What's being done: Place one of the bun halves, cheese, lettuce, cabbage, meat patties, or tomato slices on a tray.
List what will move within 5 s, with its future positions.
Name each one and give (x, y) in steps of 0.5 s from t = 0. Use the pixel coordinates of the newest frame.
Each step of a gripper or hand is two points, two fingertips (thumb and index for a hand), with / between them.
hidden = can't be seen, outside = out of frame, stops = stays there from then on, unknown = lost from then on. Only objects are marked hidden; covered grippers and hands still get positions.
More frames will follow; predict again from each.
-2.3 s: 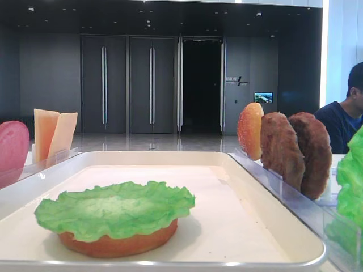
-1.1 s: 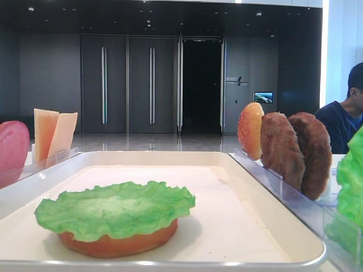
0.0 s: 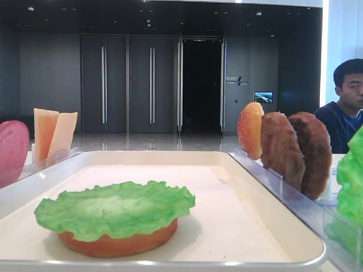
robot's left gripper: outside outside outside outside outside outside outside/(28, 90) (8, 112)/(44, 116) (11, 131)/(46, 136) (16, 134)/(28, 136) outside/(5, 132)

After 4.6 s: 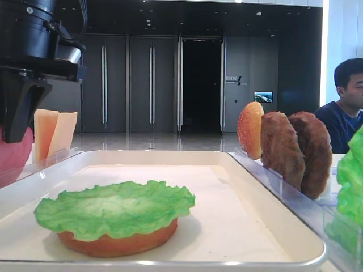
red tomato slice: (11, 154) (2, 152) (3, 138) (3, 125) (7, 105) (47, 94) (108, 73) (125, 85) (131, 111) (139, 139) (139, 167)
robot's left gripper: (15, 134)/(24, 135) outside/(5, 132) (0, 128)/(5, 129) (1, 107)/(7, 108) (5, 77)/(11, 78) (52, 70)/(58, 69) (123, 47)/(128, 44) (129, 54)/(134, 49) (133, 101)/(138, 97) (135, 122)/(140, 118) (135, 146)/(141, 142)

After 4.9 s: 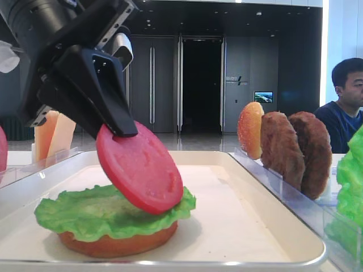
red tomato slice: (140, 167) (138, 170) (130, 189) (125, 199) stops
robot's left gripper: (135, 145)/(140, 140) (134, 149)/(144, 141) (101, 159)/(151, 121) (56, 104)/(105, 80) (19, 62)/(65, 53) outside outside outside outside stops

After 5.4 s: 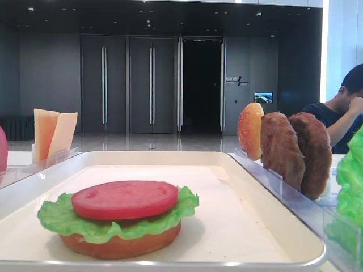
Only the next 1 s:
human hand: (358, 100)/(362, 100) (354, 100)/(359, 101) (349, 101)/(354, 103)

